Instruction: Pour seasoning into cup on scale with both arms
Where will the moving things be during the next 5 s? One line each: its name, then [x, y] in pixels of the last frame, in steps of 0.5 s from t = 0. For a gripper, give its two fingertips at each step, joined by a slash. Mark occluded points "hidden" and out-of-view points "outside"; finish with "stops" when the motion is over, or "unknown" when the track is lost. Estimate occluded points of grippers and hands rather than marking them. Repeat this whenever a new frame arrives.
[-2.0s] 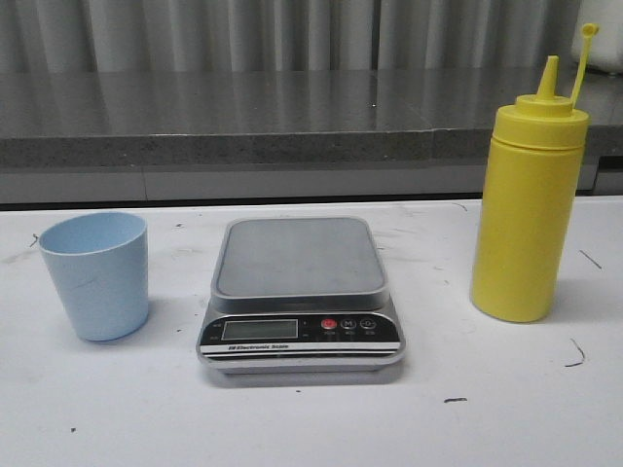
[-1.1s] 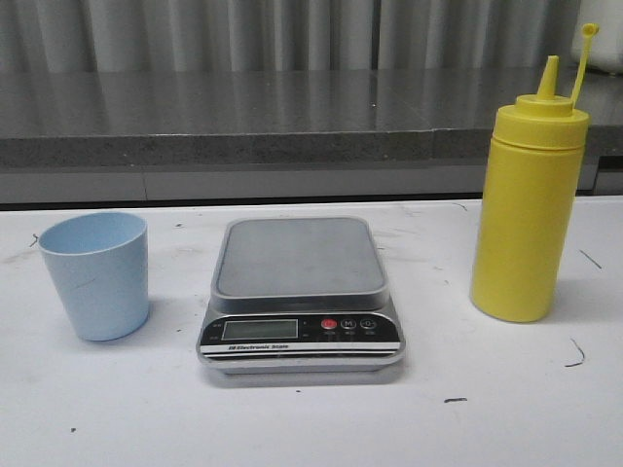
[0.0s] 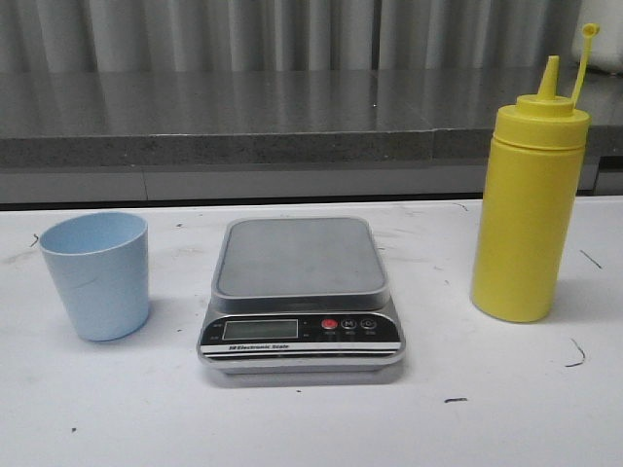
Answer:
light blue plastic cup: [97, 275] [97, 275] [97, 275] [97, 275] [97, 275] [97, 275] [97, 275] [124, 245] [243, 153] [295, 197] [296, 205]
robot's left gripper: outside outside outside outside [46, 121]/[115, 136] [106, 212]/[164, 235] [122, 267]/[153, 282] [140, 245]/[142, 246] [270, 134]/[272, 135] [328, 195]/[330, 196] [328, 208]/[329, 209]

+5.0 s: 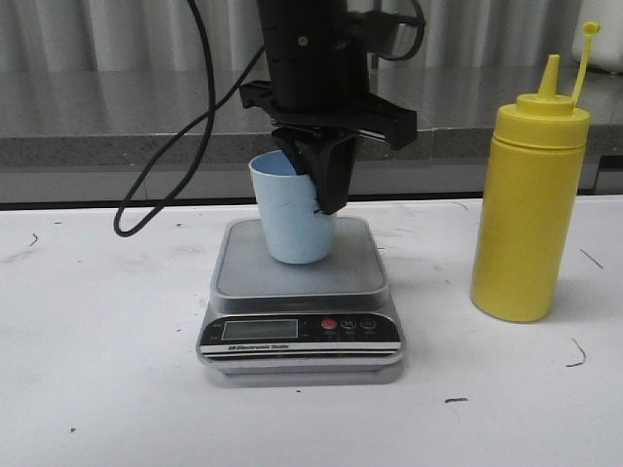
robot's left gripper: [328, 208]/[329, 209] [309, 203]/[349, 220] [304, 139]/[354, 154] [294, 57]/[300, 58] [97, 41]/[97, 41] outside outside outside outside outside outside
robot's right gripper: outside outside outside outside outside outside outside outside outside [553, 226]/outside [496, 271]/[567, 263]

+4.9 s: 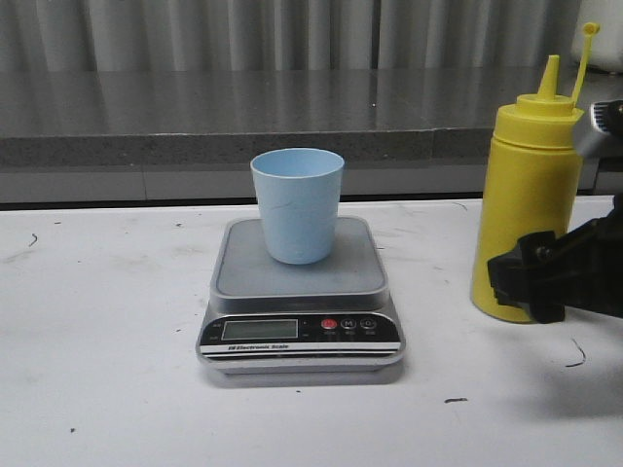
yellow squeeze bottle: [529, 200] [529, 200] [529, 200] [529, 200] [530, 200] [527, 175] [494, 98] [453, 81] [427, 72] [417, 69] [408, 67]
robot's right gripper: [500, 274]/[571, 264] [485, 281]/[554, 276] [468, 248]/[534, 245] [470, 251]/[536, 249] [474, 271]/[532, 269] [476, 264]/[534, 256] [460, 185]/[506, 149] [442, 167]/[469, 118] [446, 150]/[463, 96] [443, 104]/[456, 45] [432, 108]/[434, 53]

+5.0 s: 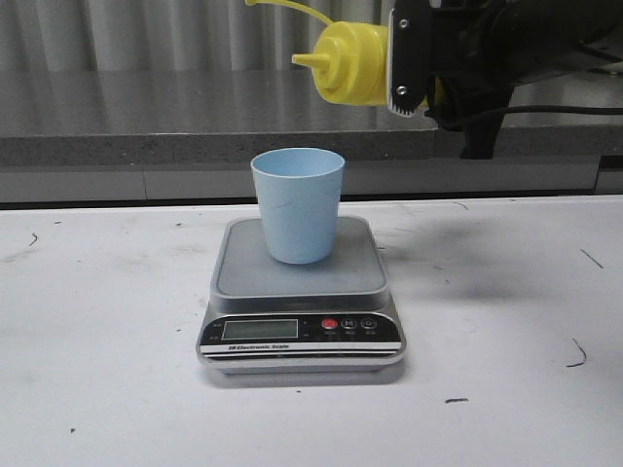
yellow squeeze bottle: [407, 67] [424, 65] [440, 64] [472, 43] [509, 17] [531, 28] [513, 109] [511, 165] [509, 175] [507, 185] [507, 192]
robot's right gripper: [432, 105]/[434, 50] [437, 102]/[435, 47] [462, 109]/[471, 55] [464, 112]/[514, 87] [464, 77]/[528, 71] [472, 90]/[539, 87] [460, 186]/[521, 176] [460, 236]/[520, 232] [458, 246]/[518, 242] [458, 252]/[517, 248] [457, 259]/[516, 255]

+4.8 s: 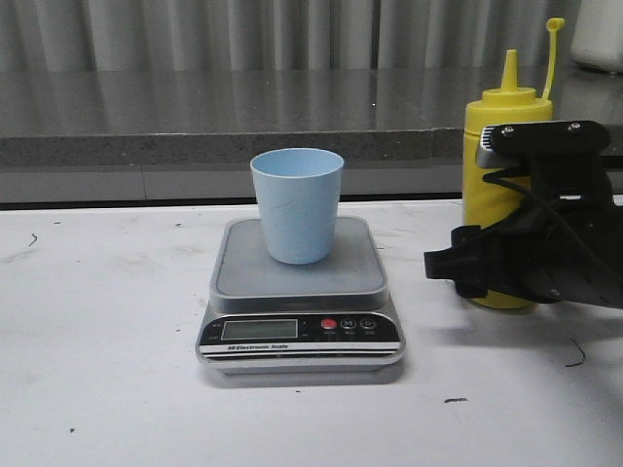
yellow squeeze bottle: [505, 192] [509, 193] [513, 195] [520, 195] stops
robot's right gripper: [457, 260]/[516, 256] [457, 259]/[516, 255] [453, 253]/[522, 249] [453, 225]/[523, 222] [491, 247]/[568, 240] [544, 174]/[615, 173] outside outside stops

